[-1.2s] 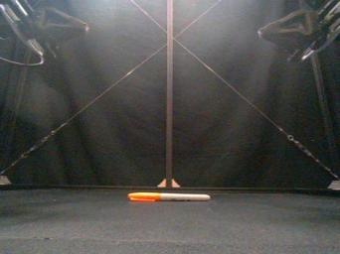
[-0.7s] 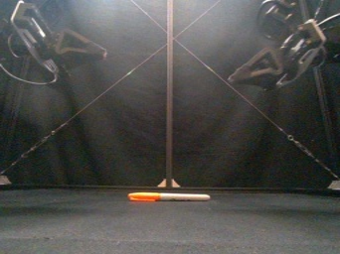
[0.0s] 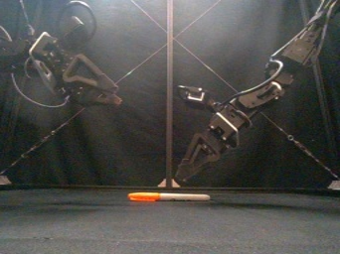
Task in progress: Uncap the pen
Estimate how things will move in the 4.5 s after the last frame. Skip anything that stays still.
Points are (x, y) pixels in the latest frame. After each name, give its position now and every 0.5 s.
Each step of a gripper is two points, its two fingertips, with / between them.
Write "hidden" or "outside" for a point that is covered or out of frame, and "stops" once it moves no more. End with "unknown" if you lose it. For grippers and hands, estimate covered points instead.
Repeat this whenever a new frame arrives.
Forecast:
orange pen cap: (144, 197) (144, 196) (129, 143) (122, 136) (121, 136) (118, 136) (105, 136) (101, 131) stops
gray marker with orange tip: (172, 197) (172, 197) (157, 146) (152, 139) (151, 137) (156, 134) (174, 130) (180, 131) stops
robot's left gripper: (108, 97)/(99, 82) (109, 98)/(101, 82) (113, 113)/(108, 101) (118, 132)/(113, 123) (118, 132)/(113, 123) (114, 132)/(110, 127) (99, 126)/(94, 121) stops
robot's right gripper: (182, 166)/(183, 168) (191, 182)/(191, 182) (172, 128)/(172, 130) (171, 125)/(170, 128) (171, 121)/(170, 123) (174, 118)/(173, 120) (196, 118)/(195, 121) stops

